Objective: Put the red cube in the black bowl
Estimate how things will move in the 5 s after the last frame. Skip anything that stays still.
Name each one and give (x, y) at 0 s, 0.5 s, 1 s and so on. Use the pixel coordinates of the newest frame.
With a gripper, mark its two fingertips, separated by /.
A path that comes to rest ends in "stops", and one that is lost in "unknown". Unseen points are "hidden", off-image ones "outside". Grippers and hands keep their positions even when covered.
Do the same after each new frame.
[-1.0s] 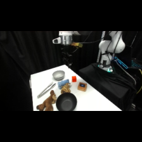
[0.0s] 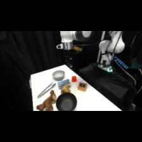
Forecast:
red cube: (74, 79) (74, 79) (74, 79) (74, 79) (74, 79) (74, 79) (74, 79) (74, 79) (74, 79) (74, 78) (73, 75)
gripper: (68, 65)/(71, 69) (70, 67)/(72, 71) (72, 68)/(74, 72) (73, 70)/(75, 74) (74, 72)/(75, 77) (75, 74)/(76, 79) (75, 76)/(76, 81) (74, 77)/(75, 82) (73, 78)/(74, 81) (74, 78)/(74, 80) (73, 74)/(73, 76)

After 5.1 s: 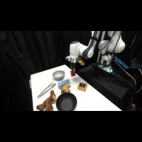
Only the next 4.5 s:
red cube: (73, 73) (72, 73) (70, 74) (69, 80) (67, 85) (67, 92) (66, 97) (67, 103) (69, 105) (69, 105)
gripper: (73, 73)/(73, 76) (72, 72)/(73, 75) (70, 74)/(71, 77) (67, 79)/(69, 82) (66, 84)/(68, 88) (66, 90)/(68, 95) (65, 96)/(67, 101) (64, 95)/(68, 104) (63, 94)/(67, 104) (64, 86)/(68, 95)

